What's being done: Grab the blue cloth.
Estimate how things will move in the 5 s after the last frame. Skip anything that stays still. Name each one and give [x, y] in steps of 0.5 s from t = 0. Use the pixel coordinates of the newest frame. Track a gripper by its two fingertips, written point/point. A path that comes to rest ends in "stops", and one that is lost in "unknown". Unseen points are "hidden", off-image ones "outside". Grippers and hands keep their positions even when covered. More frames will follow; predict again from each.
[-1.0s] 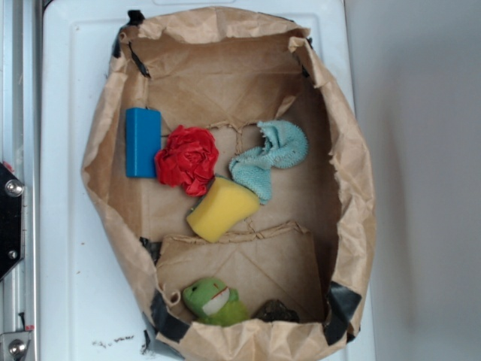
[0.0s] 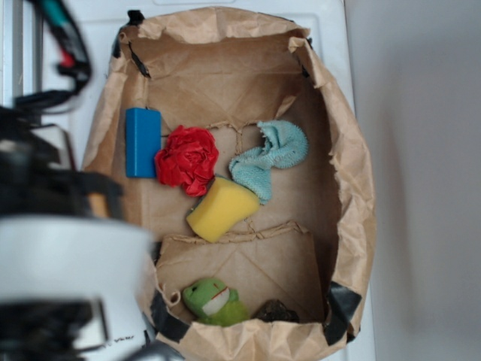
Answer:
light blue cloth: [268, 157] hidden hidden hidden [268, 157] hidden [268, 157] [268, 157] [268, 157] [265, 157] [248, 156]
robot's right gripper: [128, 171]/[145, 283] [232, 141]/[259, 228] [265, 124]/[291, 205] [265, 123]/[292, 204] [268, 121]/[303, 192] [266, 125]/[300, 191] [282, 123]/[324, 180] [294, 114]/[337, 168] [292, 117]/[325, 163] [290, 135]/[302, 152] [282, 137]/[291, 155]

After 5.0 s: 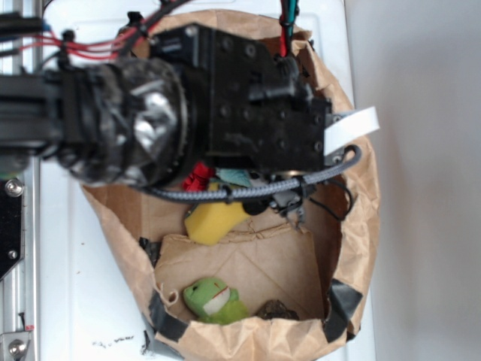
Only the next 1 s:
light blue cloth: [248, 156] [209, 172] [194, 167]
yellow sponge: [218, 213] [179, 231] [170, 211]
robot's right gripper: [282, 137]/[291, 155] [262, 133]/[268, 156] [262, 137]/[268, 163]

